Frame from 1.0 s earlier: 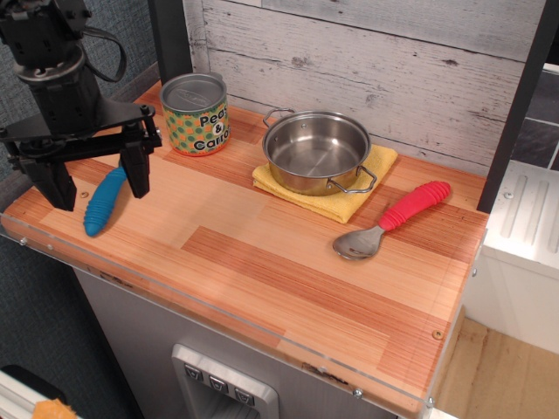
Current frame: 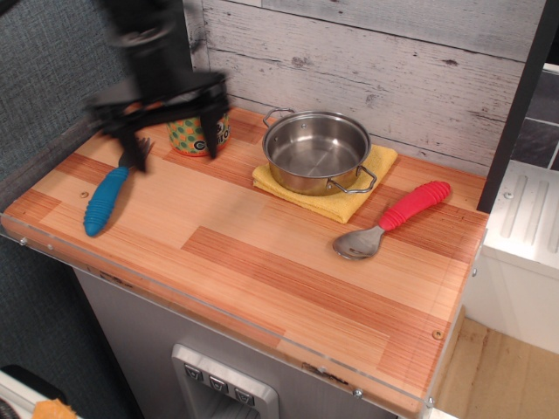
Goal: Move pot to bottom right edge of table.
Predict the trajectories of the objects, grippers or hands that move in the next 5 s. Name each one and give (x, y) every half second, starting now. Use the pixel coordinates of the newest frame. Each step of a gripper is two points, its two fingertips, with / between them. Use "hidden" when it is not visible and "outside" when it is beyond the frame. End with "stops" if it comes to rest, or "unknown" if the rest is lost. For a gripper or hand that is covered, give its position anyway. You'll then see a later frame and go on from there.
steel pot: (317, 153) (317, 153) (317, 153) (321, 152) (324, 151) (327, 147) (328, 140) (324, 151) (331, 197) (330, 245) (335, 282)
black robot gripper: (141, 171)/(213, 158) (220, 162)/(281, 149) (242, 172)/(297, 158) (255, 173)/(294, 163) (269, 175)/(290, 167) (276, 169)/(290, 163) (278, 159)/(293, 152) (273, 179)/(289, 168) (279, 237)/(296, 221) (282, 298)/(298, 279) (291, 340)/(307, 320)

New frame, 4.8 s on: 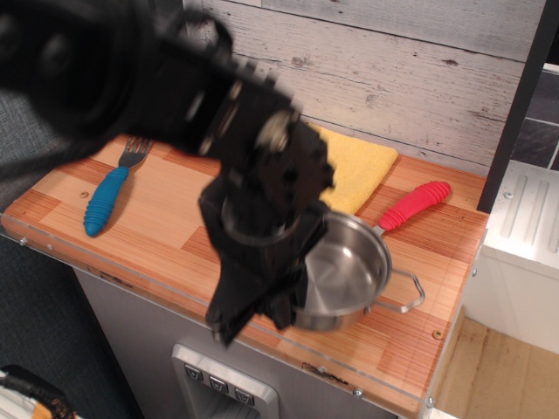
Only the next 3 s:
steel pot: (328, 269) (345, 295) (358, 297) (371, 300) stops
black robot gripper: (282, 328)/(298, 308) (302, 354)/(318, 332) (310, 358)/(330, 334) (319, 362)/(342, 337) (301, 337)/(347, 302) (276, 292)/(347, 256) (259, 237)/(337, 223)

